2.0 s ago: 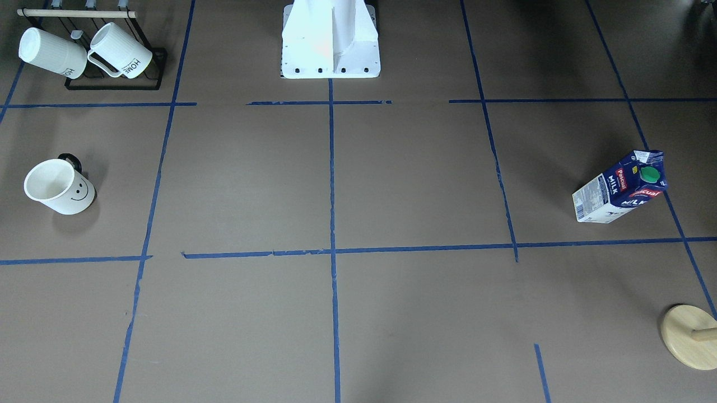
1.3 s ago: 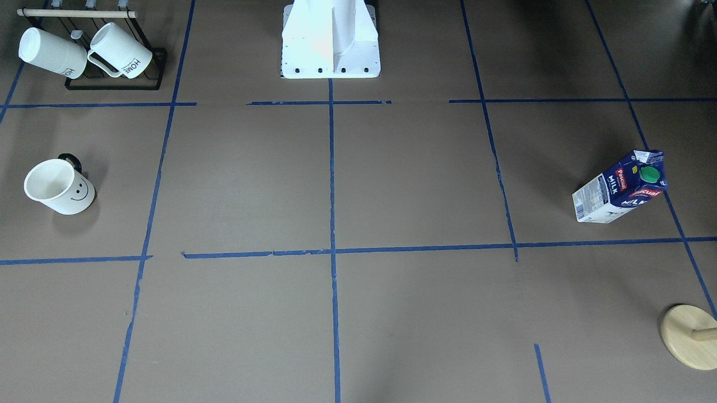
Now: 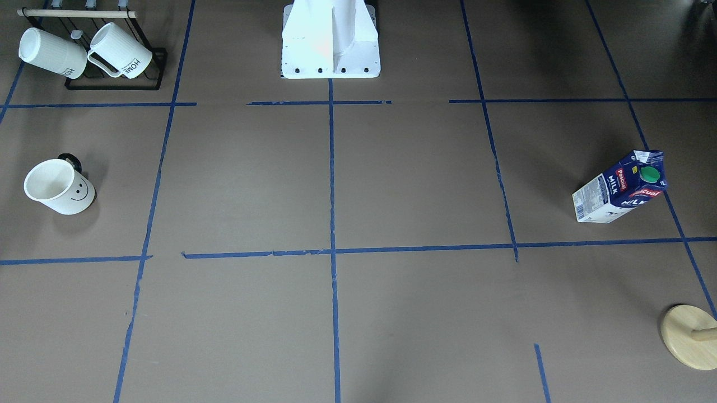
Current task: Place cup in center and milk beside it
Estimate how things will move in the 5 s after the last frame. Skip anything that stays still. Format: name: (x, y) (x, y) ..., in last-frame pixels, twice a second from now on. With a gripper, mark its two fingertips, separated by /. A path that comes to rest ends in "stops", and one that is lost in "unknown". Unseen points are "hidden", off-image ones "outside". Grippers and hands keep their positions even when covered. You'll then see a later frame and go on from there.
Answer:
white smiley mug with black handle: (61, 186) (61, 186) (61, 186) (70, 183) (122, 170) (223, 188) (314, 205) stops
robot's left gripper: outside outside outside outside outside outside outside outside outside/(695, 83) (685, 125)/(639, 122) (682, 164)/(637, 162)
robot's right gripper: outside (29, 156)/outside (51, 181)/(13, 187) (55, 182)/(41, 185) (107, 169)/(105, 170) (251, 168)/(248, 168) (294, 199)/(291, 198) (305, 198)/(292, 196) (276, 184)/(235, 180) (187, 167)/(145, 165) (168, 162)/(128, 161)

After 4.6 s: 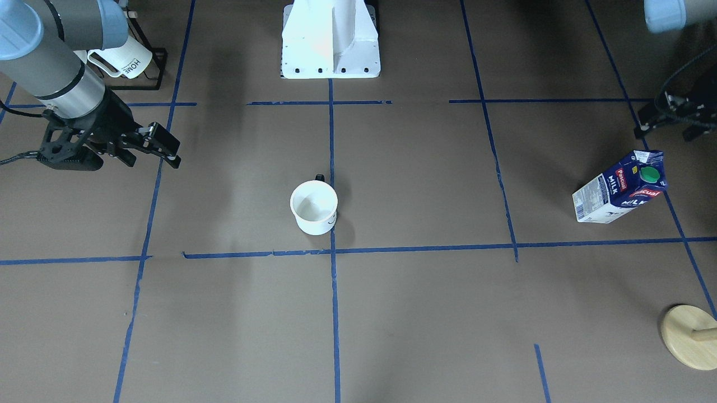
blue and white milk carton: (620, 188) (620, 188) (620, 188) (620, 188) (578, 188) (533, 188) (436, 185) (373, 186) (361, 190) (358, 195) (357, 196)
robot's left gripper: (683, 138)/(637, 136) (680, 168)/(635, 166) (666, 172)/(623, 169) (654, 175)/(612, 172) (645, 182)/(611, 180) (593, 182)/(574, 182) (434, 168)/(416, 170) (381, 173)/(362, 175) (370, 179)/(351, 181) (367, 186)/(348, 188) (373, 186)/(341, 189)
robot's right gripper: (177, 164)/(136, 163) (167, 162)/(127, 161) (167, 162)/(127, 161) (167, 162)/(127, 162) (168, 162)/(128, 162) (162, 162)/(122, 161) (105, 154)/(63, 156) (92, 151)/(48, 153) stops

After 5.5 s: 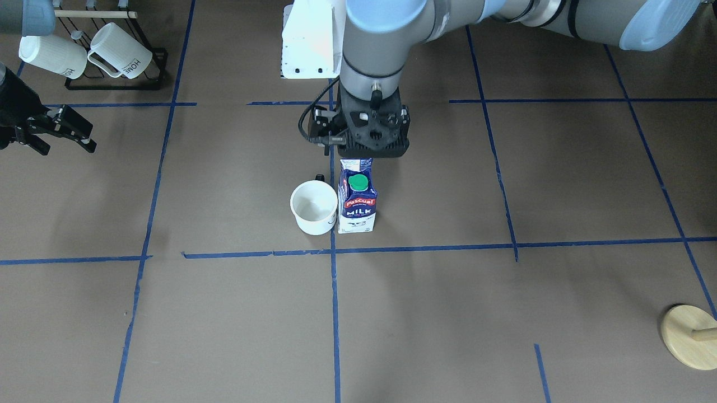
robot's left gripper: (378, 153)/(328, 154) (443, 140)/(393, 137) (598, 137)/(547, 129) outside/(714, 128) outside outside outside outside stops
robot's right gripper: (93, 149)/(49, 151) (74, 148)/(30, 151) outside outside outside outside outside outside stops

